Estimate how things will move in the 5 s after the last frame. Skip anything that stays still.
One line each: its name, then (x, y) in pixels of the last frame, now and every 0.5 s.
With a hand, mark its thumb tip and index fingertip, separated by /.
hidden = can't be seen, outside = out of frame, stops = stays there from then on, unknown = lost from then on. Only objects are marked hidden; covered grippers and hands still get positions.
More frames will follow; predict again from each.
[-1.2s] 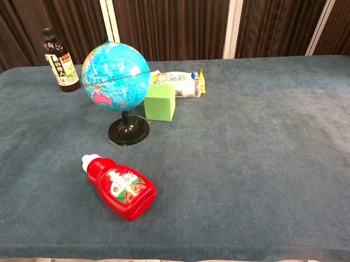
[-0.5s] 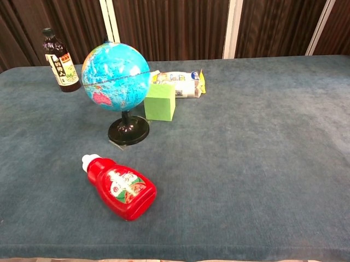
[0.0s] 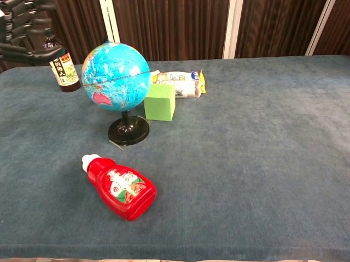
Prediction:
blue globe on black stand: (118, 86) (118, 86) (118, 85) (120, 82) (125, 82) (122, 84) (118, 86) (118, 86) (118, 86) (119, 84) (122, 82)
left robot hand: (64, 50)/(55, 6) (104, 50)/(95, 3) (113, 59)/(104, 14) (104, 59)/(95, 18) (93, 65)/(84, 25) (82, 52)/(75, 15) (86, 42)/(80, 3) (109, 48)/(103, 2) (115, 54)/(110, 7) (107, 57)/(101, 14) (98, 59)/(91, 19)

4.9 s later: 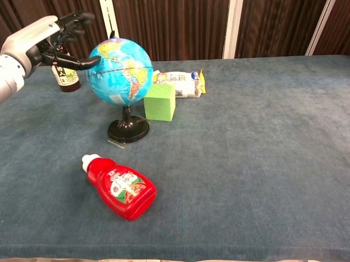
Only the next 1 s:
left robot hand: (100, 58)/(94, 16) (92, 64)/(86, 24) (88, 66)/(81, 28)

